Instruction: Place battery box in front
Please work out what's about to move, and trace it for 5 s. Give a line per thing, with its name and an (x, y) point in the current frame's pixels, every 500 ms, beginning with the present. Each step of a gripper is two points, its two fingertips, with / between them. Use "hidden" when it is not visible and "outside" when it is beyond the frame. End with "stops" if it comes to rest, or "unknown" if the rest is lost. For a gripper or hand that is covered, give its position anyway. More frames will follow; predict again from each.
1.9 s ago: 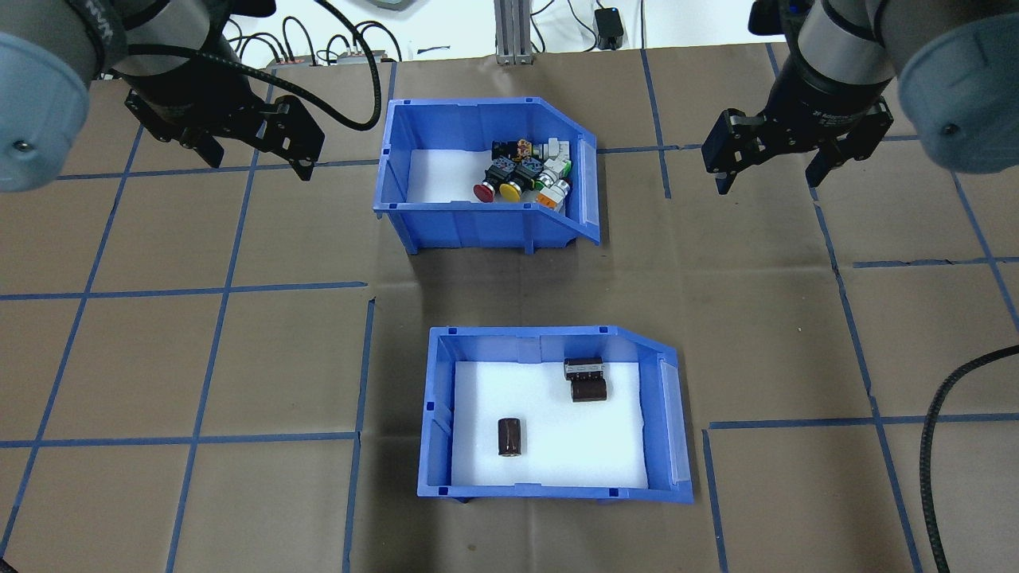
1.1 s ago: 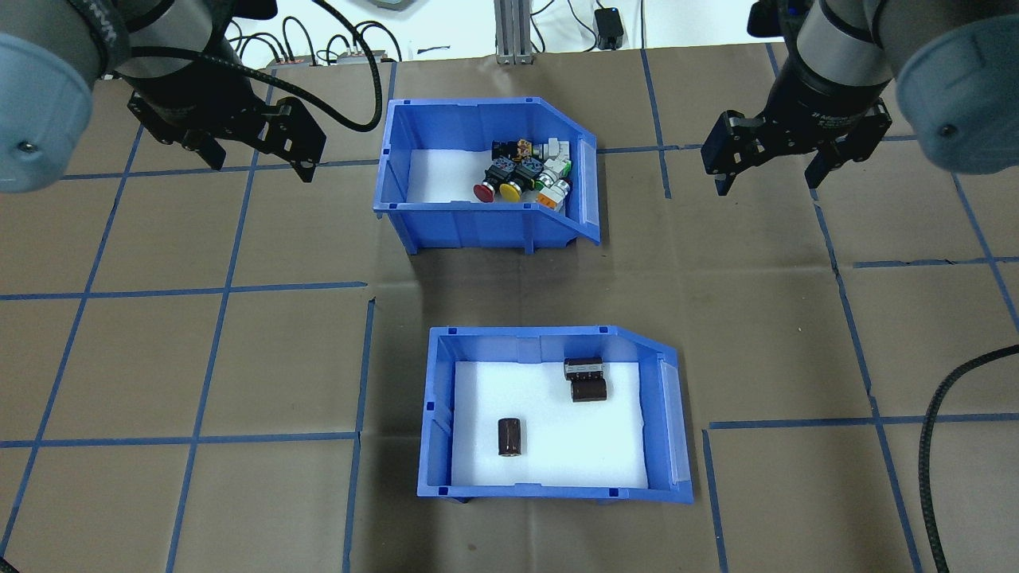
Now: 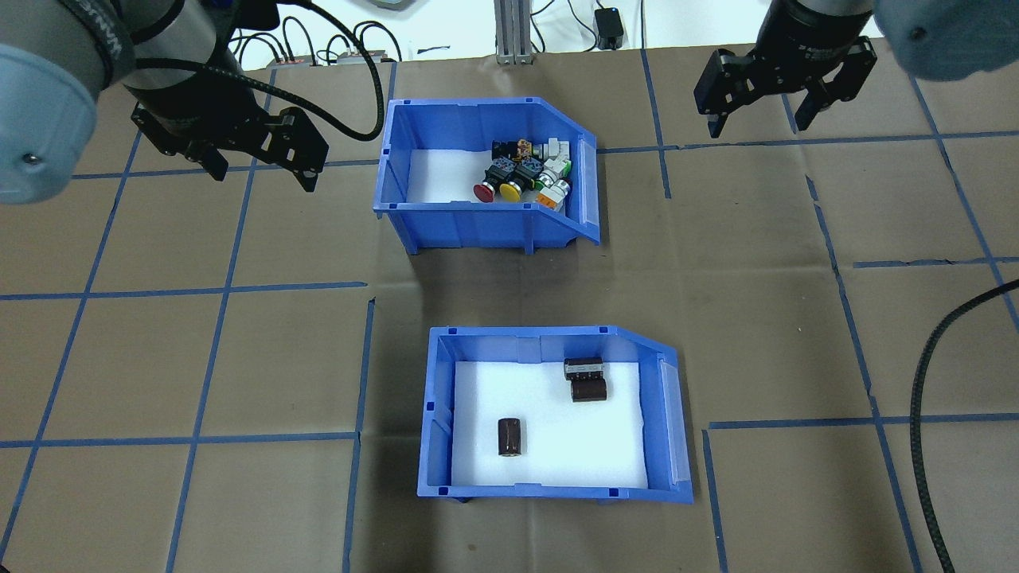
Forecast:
blue bin with black batteries: (554, 414) (554, 414) (554, 414) (554, 414) (554, 414) (554, 414) (554, 414) (554, 414) (554, 414) (538, 410) (510, 405)
robot's left gripper: (226, 174)/(309, 184) (233, 260)/(319, 248) (300, 365)/(377, 320) (416, 469)/(453, 390) (503, 530)/(506, 444) (532, 540)/(524, 457) (543, 530)/(533, 451) (540, 513)/(535, 480) (539, 497)/(539, 497) (540, 491)/(540, 491) (503, 491)/(503, 491)
robot's right gripper: (714, 132)/(795, 126) (647, 116)/(721, 101) (540, 169)/(603, 137) (465, 240)/(499, 188) (452, 249)/(463, 192) (448, 260)/(455, 205) (438, 261)/(442, 208) (446, 237)/(450, 183) (448, 228)/(453, 175) (457, 206)/(458, 202) (463, 191)/(463, 191)

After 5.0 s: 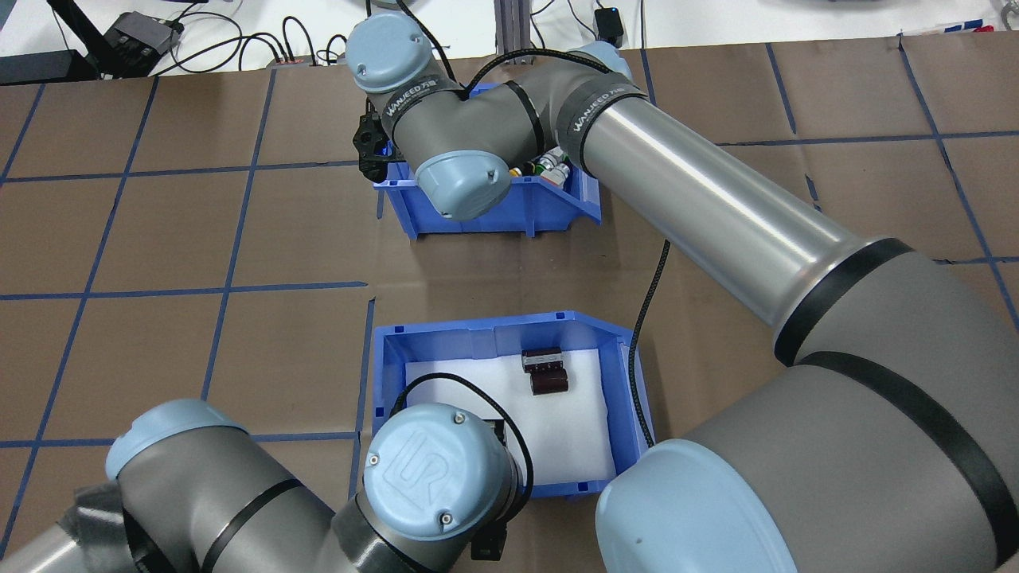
blue bin with black batteries: (511, 406) (468, 387) (413, 347) (365, 281) (377, 204) (444, 167) (496, 161) (523, 169) (531, 174) (530, 175) (520, 179)
blue bin with colorful push buttons: (489, 159) (521, 120) (612, 94) (737, 96) (813, 129) (836, 175) (847, 205) (848, 220) (843, 244) (830, 285) (812, 315)
robot's left gripper: (505, 491)/(505, 491) (454, 477)/(454, 477) (379, 426)/(379, 426) (322, 350)/(322, 350) (348, 255)/(348, 255) (427, 210)/(427, 210) (482, 204)/(482, 204) (504, 217)/(504, 217) (506, 220)/(506, 219) (505, 235)/(508, 200) (499, 243)/(507, 191)
robot's right gripper: (463, 191)/(463, 191) (480, 152)/(480, 152) (585, 111)/(585, 111) (736, 113)/(736, 113) (823, 155)/(823, 155) (853, 216)/(853, 216) (863, 252)/(863, 252) (866, 262)/(866, 262) (862, 292)/(862, 292) (855, 343)/(855, 343) (841, 376)/(841, 376)

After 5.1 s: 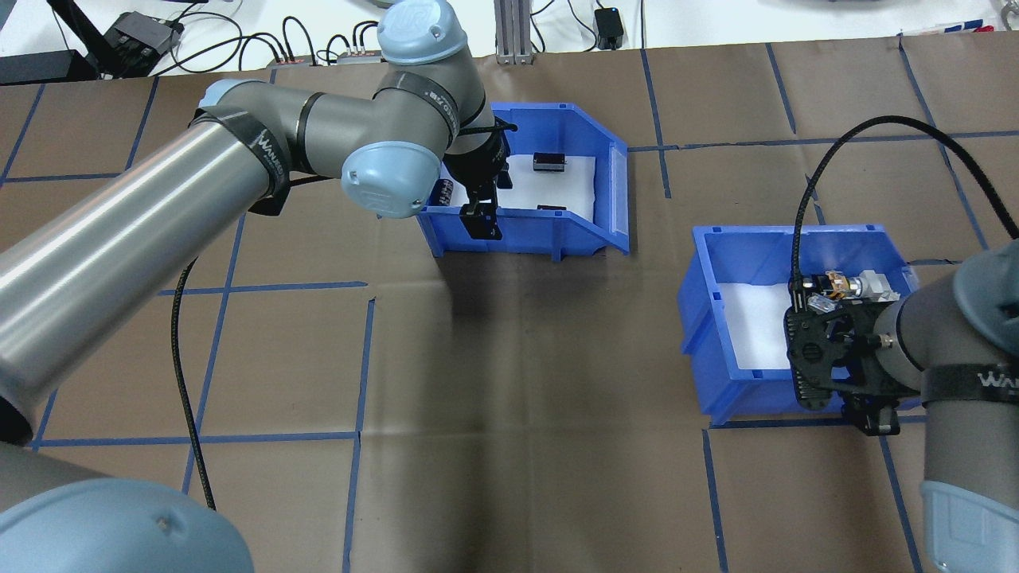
blue bin with colorful push buttons: (807, 322) (754, 341) (713, 355) (673, 354) (621, 351) (592, 353) (589, 359) stops
robot's left gripper: (494, 238)/(506, 185) (404, 188)/(447, 140) (279, 144)/(352, 121) (212, 130)/(289, 137) (206, 196)/(286, 206) (212, 220)/(290, 231) stops
robot's right gripper: (831, 381)/(831, 381) (763, 406)/(763, 406) (716, 423)/(716, 423) (664, 416)/(664, 416) (592, 416)/(592, 416) (568, 422)/(568, 418) (570, 461)/(565, 385) (590, 440)/(587, 359) (612, 383)/(626, 302) (649, 288)/(707, 235) (678, 202)/(754, 178)

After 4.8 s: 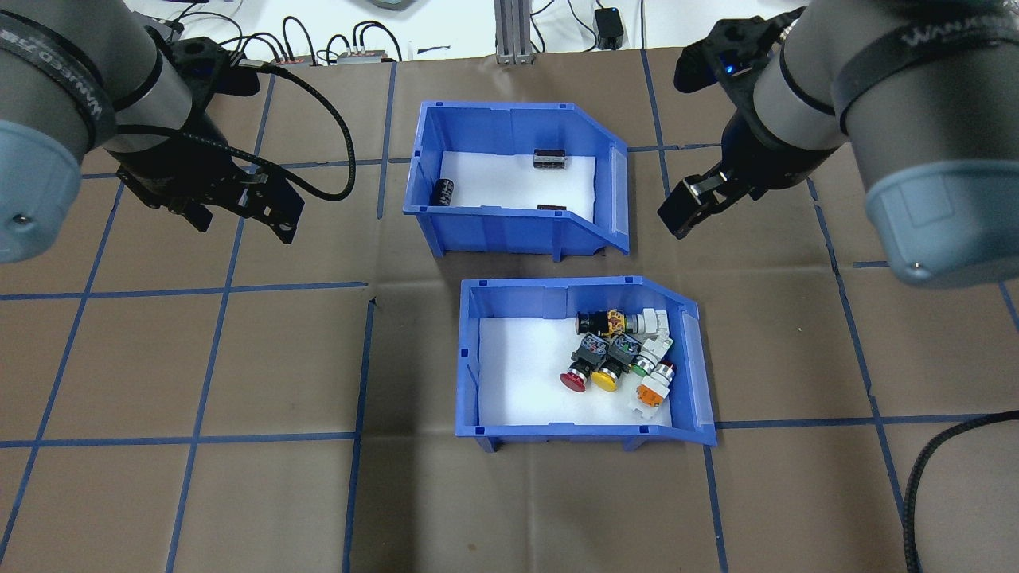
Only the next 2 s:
robot's right gripper: (677, 230)/(748, 195) (676, 152)/(760, 149) (695, 169)/(777, 174) (714, 164)/(799, 172) (704, 166)/(789, 175)

